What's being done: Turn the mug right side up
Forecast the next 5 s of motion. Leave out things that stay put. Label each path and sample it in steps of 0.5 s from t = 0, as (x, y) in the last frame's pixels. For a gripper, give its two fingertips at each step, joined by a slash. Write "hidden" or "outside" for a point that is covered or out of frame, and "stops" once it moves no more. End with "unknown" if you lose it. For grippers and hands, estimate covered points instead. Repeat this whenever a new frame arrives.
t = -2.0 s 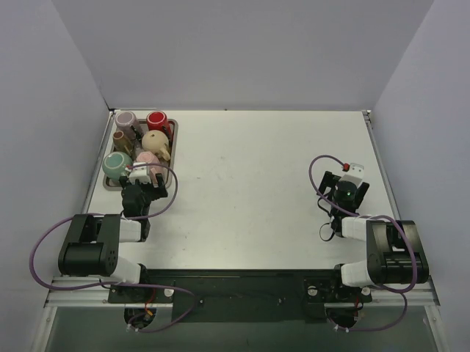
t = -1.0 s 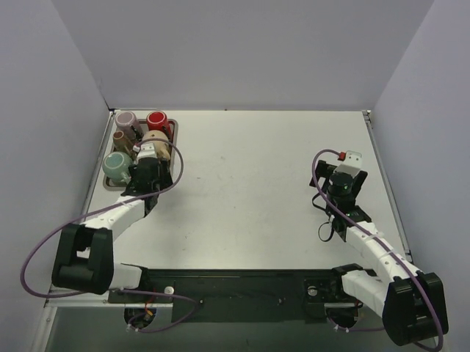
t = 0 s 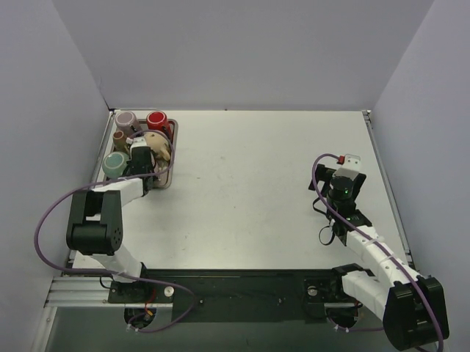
pink mug: (149, 164) (172, 146) (211, 140) (248, 150) (321, 173) (332, 189) stops
green mug: (117, 166) hidden hidden (117, 167) (120, 168) (120, 168) (120, 168) (121, 169) (122, 170) (155, 137) (212, 141)
robot's left gripper: (142, 175)/(147, 174) (169, 155)/(173, 154) (208, 160)/(210, 160) (210, 168)/(223, 172) (114, 172)/(137, 173) (105, 184)/(128, 185) (111, 181)/(132, 180) (111, 179)/(128, 178) (115, 184)/(119, 184) (144, 153)/(149, 154) (201, 161)/(202, 162)
robot's right gripper: (317, 174)/(343, 180) (285, 166)/(310, 166) (224, 161)/(238, 158) (236, 149)/(236, 149) (321, 173)/(322, 173) (316, 187)/(326, 189) (315, 178)/(337, 179) (323, 177)/(346, 179) (323, 179)/(347, 181) (256, 178)/(279, 170) (204, 159)/(213, 152)

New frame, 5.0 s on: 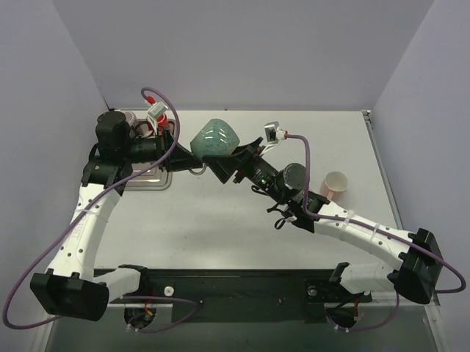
green mug: (214, 142) (225, 148) (275, 176) (302, 190) (303, 189) (303, 189) (303, 189) (303, 189) hidden hidden (303, 189)
round beige mug: (156, 144) (156, 144) (156, 144) (156, 144) (156, 144) (155, 145) (155, 146) (167, 149) (214, 146) (233, 155) (265, 182)
robot's left gripper: (202, 162)/(203, 163) (207, 167)/(212, 173) (151, 159)/(172, 164) (143, 159)/(166, 157) (148, 151)/(170, 147) (143, 155)/(157, 152) (144, 158)/(148, 158) (156, 160)/(160, 160) (204, 158)/(206, 159) (212, 172)/(218, 177) (118, 160)/(142, 161)
robot's right gripper: (204, 158)/(213, 151) (211, 155)/(212, 155) (278, 175)/(279, 175) (286, 189)/(290, 189) (286, 178)/(298, 179) (288, 181)/(301, 181) (291, 181)/(305, 181) (271, 180)/(291, 176) (215, 168)/(227, 161) (221, 159)/(221, 159) (252, 178)/(253, 178)

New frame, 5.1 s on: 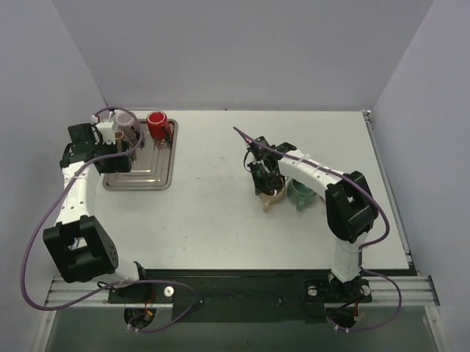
small brown striped mug: (123, 143) (123, 143) hidden hidden (126, 151) (129, 162) (132, 159) (149, 144) (211, 152) (235, 169) hidden
robot's left gripper: (108, 166)/(132, 166) (107, 166)/(130, 164) (115, 156)/(133, 152) (120, 147)/(126, 146) (121, 156)/(121, 156) (124, 169)/(126, 169) (128, 173)/(129, 173) (147, 154)/(148, 154) (209, 173)/(210, 174) (218, 180)/(219, 183) (154, 155)/(174, 160)
robot's right gripper: (257, 192)/(258, 192) (256, 188)/(270, 186) (255, 175)/(273, 170) (260, 182)/(279, 176) (263, 183)/(282, 177) (267, 184)/(287, 178) (268, 185)/(288, 179) (259, 186)/(280, 178) (215, 169)/(228, 160) (212, 166)/(213, 165) (253, 197)/(253, 197)

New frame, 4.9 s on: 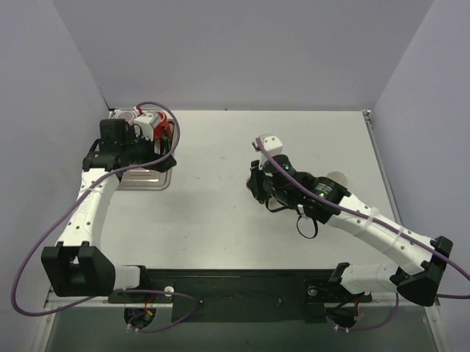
small brown striped mug: (255, 183) hidden (278, 224) stops
red mug: (159, 125) (159, 125) (159, 125) (159, 127) (165, 127) (191, 122) (226, 149) (231, 149) (247, 159) (285, 188) (312, 237)
robot's left gripper: (158, 156)/(177, 162) (146, 144)/(167, 140) (149, 138)/(169, 133) (154, 131)/(162, 129) (156, 136)/(158, 136) (181, 134)/(184, 134) (217, 163)/(218, 164) (217, 157)/(219, 158) (228, 175)/(229, 176) (165, 150)/(186, 155) (127, 157)/(148, 154)
robot's right gripper: (247, 184)/(248, 184) (273, 224)/(273, 224) (261, 231)/(273, 227) (263, 228)/(280, 221) (267, 220)/(286, 214) (241, 187)/(260, 179) (221, 150)/(232, 147) (244, 156)/(256, 154) (225, 164)/(226, 164) (284, 182)/(285, 181) (298, 235)/(299, 235)

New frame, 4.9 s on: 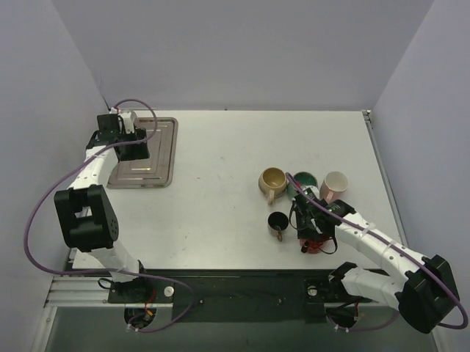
lilac mug: (128, 125) hidden hidden (142, 126) (176, 105) (244, 144) (285, 156) (331, 207) (350, 229) stops
robot's left gripper: (128, 156)/(150, 154) (122, 142)/(143, 137) (127, 135)/(139, 131) (130, 139)/(133, 138) (170, 120)/(173, 120) (230, 163)/(231, 164) (215, 163)/(230, 174) (156, 170)/(177, 176) (151, 173)/(172, 177) (142, 173)/(165, 174) (136, 193)/(159, 193)
robot's right gripper: (299, 236)/(300, 236) (294, 228)/(310, 228) (299, 220)/(316, 220) (301, 220)/(319, 219) (270, 192)/(289, 187) (232, 166)/(242, 157) (272, 162)/(273, 161) (341, 223)/(342, 223) (330, 220)/(338, 226) (337, 187)/(361, 197) (335, 199)/(358, 208)

